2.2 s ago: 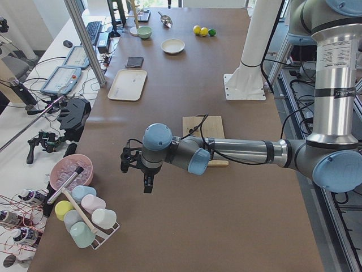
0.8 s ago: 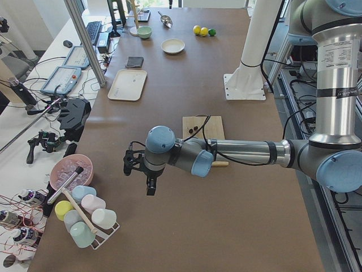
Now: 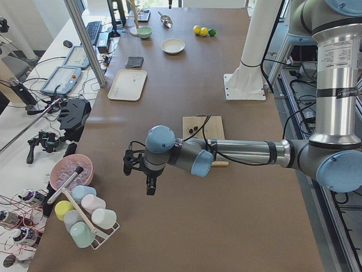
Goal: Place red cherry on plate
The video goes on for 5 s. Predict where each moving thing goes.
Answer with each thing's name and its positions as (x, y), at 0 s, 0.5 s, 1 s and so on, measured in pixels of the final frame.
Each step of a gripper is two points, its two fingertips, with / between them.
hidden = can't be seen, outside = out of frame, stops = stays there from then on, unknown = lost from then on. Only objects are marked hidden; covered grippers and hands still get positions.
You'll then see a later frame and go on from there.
cream round plate: (173, 46) (173, 46) (173, 46) (173, 46) (173, 46) (173, 46) (173, 46) (174, 47) (175, 48) (173, 57) (171, 67)
robot's left gripper: (149, 191)/(151, 171) (149, 191)/(150, 171) (149, 190)/(150, 170) (144, 186)/(146, 165) (136, 181)/(141, 161) stops
robot's right gripper: (170, 10)/(170, 5) (170, 10)/(170, 5) (170, 10)/(169, 5) (170, 14)/(169, 9) (169, 28)/(169, 24) (172, 40)/(172, 35) (175, 43)/(175, 39) (175, 43)/(175, 41) (174, 43)/(174, 42) (171, 44)/(171, 44) (168, 55)/(169, 55)

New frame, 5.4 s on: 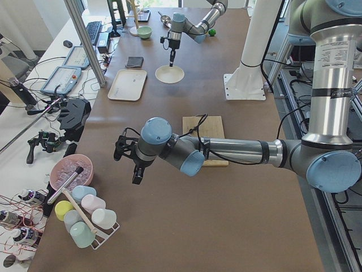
cream round plate: (170, 74) (170, 78) (170, 81) (170, 85) stops
robot's left gripper: (135, 179)/(140, 160) (135, 179)/(139, 159) (135, 173)/(138, 153) (146, 143)/(146, 126) (163, 129)/(161, 115) (183, 118)/(179, 107) (187, 121)/(183, 111) (189, 130)/(185, 119) (192, 131)/(189, 120) (196, 131)/(193, 120) (197, 131)/(195, 124)
robot's right gripper: (171, 67)/(171, 67) (172, 75)/(172, 75) (171, 75)/(172, 73) (166, 60)/(167, 57) (165, 46)/(166, 43) (166, 43)/(166, 39) (165, 42)/(166, 38) (165, 41)/(165, 37) stops

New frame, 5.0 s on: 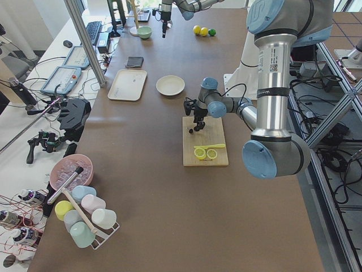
pair of dark red cherries: (193, 130) (193, 130) (193, 130) (193, 130) (193, 129) (190, 127) (183, 121) (179, 110) (175, 97) (172, 84) (171, 84)
robot's left gripper: (197, 131)/(195, 124) (198, 134)/(196, 126) (198, 133)/(196, 125) (199, 132)/(197, 125) (198, 131)/(197, 128) (196, 129)/(196, 127) (189, 122)/(188, 121) (180, 101)/(180, 100) (178, 85)/(178, 84) (176, 82)/(176, 81) (176, 83)/(176, 82)

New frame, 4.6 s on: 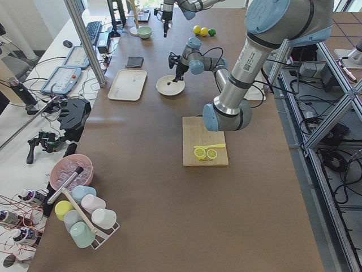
robot's left gripper: (176, 83)/(176, 81) (176, 83)/(175, 82) (175, 86)/(174, 78) (163, 91)/(164, 81) (143, 104)/(144, 93) (131, 125)/(131, 112) (122, 149)/(126, 132) (129, 177)/(132, 157) (134, 183)/(137, 163) (138, 188)/(141, 168) (138, 189)/(141, 168)
robot's right gripper: (165, 38)/(166, 35) (165, 39)/(166, 35) (165, 39)/(166, 35) (165, 37)/(166, 34) (165, 27)/(165, 22) (165, 11)/(164, 6) (169, 7)/(168, 2) (168, 6)/(168, 2) (168, 6)/(167, 2) (169, 5)/(169, 0) (171, 5)/(171, 1)

